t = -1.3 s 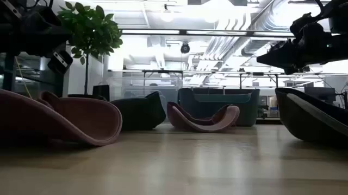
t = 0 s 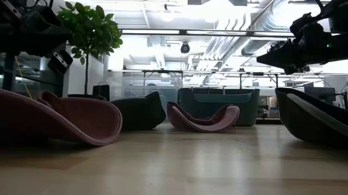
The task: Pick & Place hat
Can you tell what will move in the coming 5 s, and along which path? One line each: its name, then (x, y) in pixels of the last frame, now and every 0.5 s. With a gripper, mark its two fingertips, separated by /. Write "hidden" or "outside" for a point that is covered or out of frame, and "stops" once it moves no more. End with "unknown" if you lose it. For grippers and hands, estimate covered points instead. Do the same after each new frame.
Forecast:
robot's left gripper: (69, 38)/(69, 38) (69, 38)/(69, 38) (69, 38)/(69, 38) (69, 38)/(69, 38) (69, 38)/(69, 38) (69, 38)/(69, 38) (69, 37)/(69, 37) (73, 39)/(73, 39) (80, 44)/(78, 38) (91, 40)/(87, 16) (90, 37)/(92, 15)

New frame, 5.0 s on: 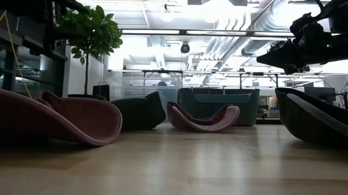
robot's left gripper: (90, 37)/(92, 15) (95, 35)/(103, 17) (80, 47)/(95, 36) (80, 65)/(96, 58) (74, 87)/(100, 80) (85, 98)/(112, 91) (86, 113)/(113, 109) (84, 118)/(111, 115) (88, 118)/(103, 116) (89, 118)/(98, 117) (91, 117)/(93, 117)

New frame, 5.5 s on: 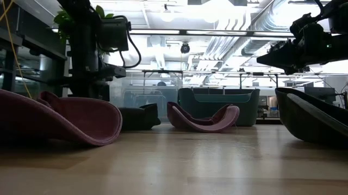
dark green cap: (114, 114) (110, 109) (113, 92) (116, 74) (119, 56) (127, 54) (134, 48) (144, 47) (147, 52) (148, 57) (150, 58)
robot's left gripper: (91, 115)/(91, 115) (100, 99)/(100, 99) (106, 78)/(106, 78) (115, 57)/(115, 57) (117, 45)/(117, 45) (128, 40)/(128, 40) (135, 32)/(135, 32) (144, 33)/(144, 33) (148, 45)/(148, 45) (150, 54)/(150, 54) (152, 43)/(152, 43)

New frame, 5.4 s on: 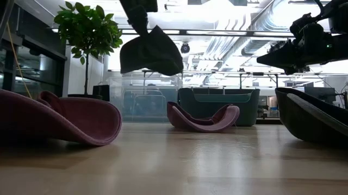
dark green cap: (152, 53) (151, 60) (150, 67) (150, 85) (148, 106) stops
robot's left gripper: (151, 44)/(151, 44) (152, 54)/(152, 54) (151, 60)/(151, 60) (155, 65)/(155, 65) (153, 65)/(154, 65) (155, 58)/(157, 58) (159, 48)/(163, 45) (160, 37)/(166, 30) (135, 22)/(138, 12) (123, 12)/outside (128, 14)/outside

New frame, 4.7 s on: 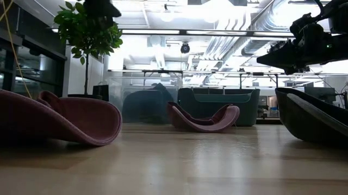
robot's left gripper: (120, 12)/outside (134, 24)/(131, 12) (136, 27)/(134, 15) stops
robot's right gripper: (257, 60)/(257, 60) (257, 61)/(257, 61) (257, 60)/(257, 60) (257, 60)/(257, 60) (258, 57)/(258, 57) (263, 53)/(263, 53) (275, 62)/(274, 66) (333, 20)/(314, 38) outside outside outside

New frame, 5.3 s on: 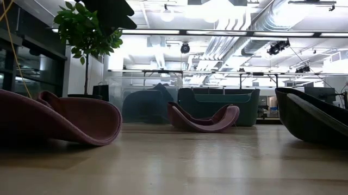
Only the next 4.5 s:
dark olive-grey cap: (327, 118) (327, 118) (327, 118) (325, 120) (323, 122) (319, 120) (301, 93) (280, 61) (250, 42) (224, 36)
robot's right gripper: outside outside outside outside outside outside (342, 55)/(340, 54) (302, 45)/(300, 45) (266, 38)/(265, 37) (250, 35)/(249, 35)

